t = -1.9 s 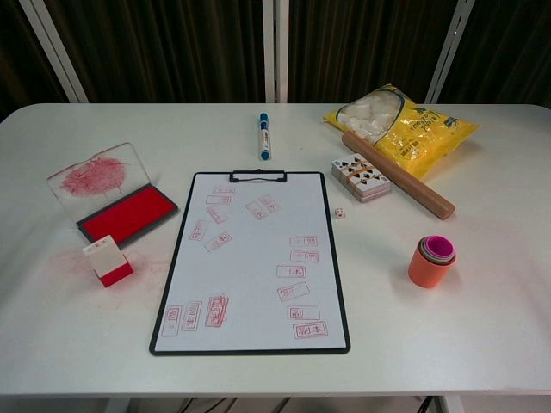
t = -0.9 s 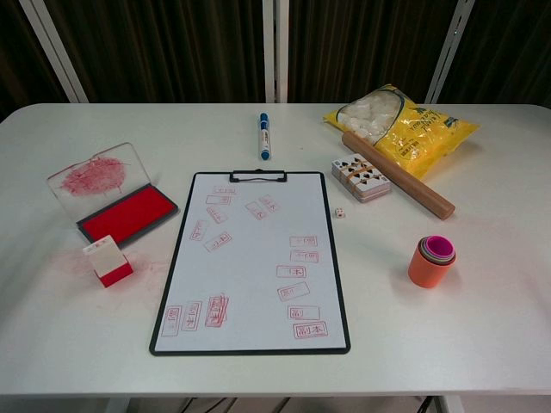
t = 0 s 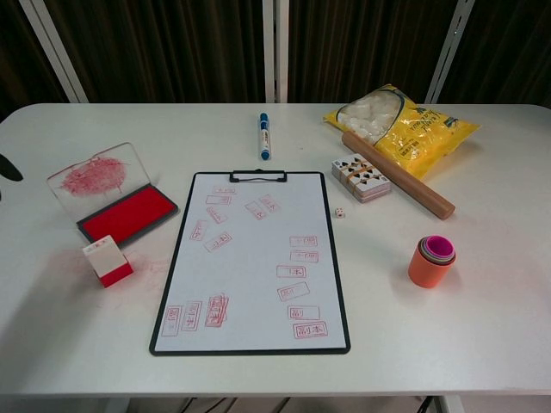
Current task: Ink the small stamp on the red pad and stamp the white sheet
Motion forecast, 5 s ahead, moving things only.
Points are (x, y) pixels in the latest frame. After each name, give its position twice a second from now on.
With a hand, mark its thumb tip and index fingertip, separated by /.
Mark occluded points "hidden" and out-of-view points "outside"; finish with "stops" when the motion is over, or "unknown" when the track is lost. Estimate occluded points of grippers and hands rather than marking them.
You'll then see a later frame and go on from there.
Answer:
grey and black robot hand: (0, 267)/(21, 179) (58, 273)/(95, 194) (90, 274)/(121, 200) (97, 275)/(127, 202) (102, 272)/(131, 202) (102, 265)/(128, 200) (98, 258)/(123, 198) (98, 253)/(120, 203) (103, 250)/(119, 220) (104, 252)/(115, 230) (102, 251)/(111, 234)

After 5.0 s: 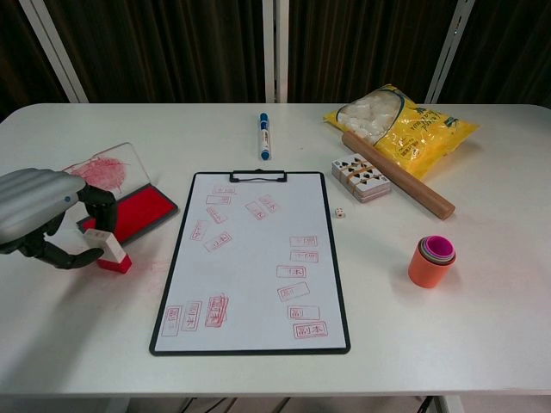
small white and red stamp: (108, 251) (106, 250) (105, 237) (119, 206) (128, 192) (129, 201) (129, 204) (130, 201) (148, 190) (186, 216) (212, 242)
grey and black robot hand: (102, 251)/(111, 234) (102, 253)/(106, 237) (103, 237)/(103, 219) (117, 207)/(118, 189) (126, 193)/(127, 176) (128, 201)/(128, 185) (129, 205)/(128, 187) (131, 201)/(128, 184) (147, 189)/(145, 170) (186, 216)/(184, 196) (212, 243)/(210, 223)

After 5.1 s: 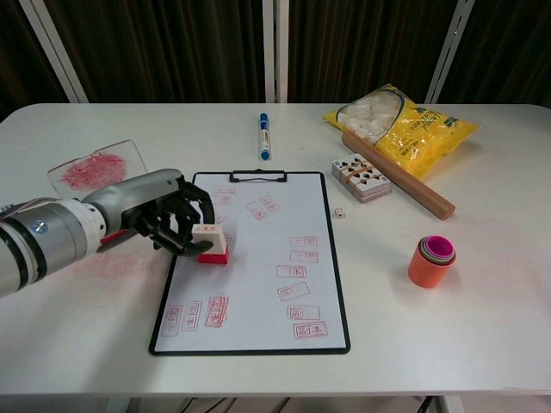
small white and red stamp: (211, 244) (208, 246) (207, 249) (204, 249) (190, 229) (122, 215) (75, 244) (76, 254) (77, 255) (97, 253) (97, 253)
grey and black robot hand: (211, 244)/(209, 225) (209, 247)/(208, 227) (207, 251)/(205, 231) (204, 254)/(202, 231) (190, 234)/(188, 209) (122, 220)/(120, 193) (74, 249)/(72, 223) (76, 259)/(73, 235) (74, 260)/(75, 236) (65, 256)/(78, 236) outside

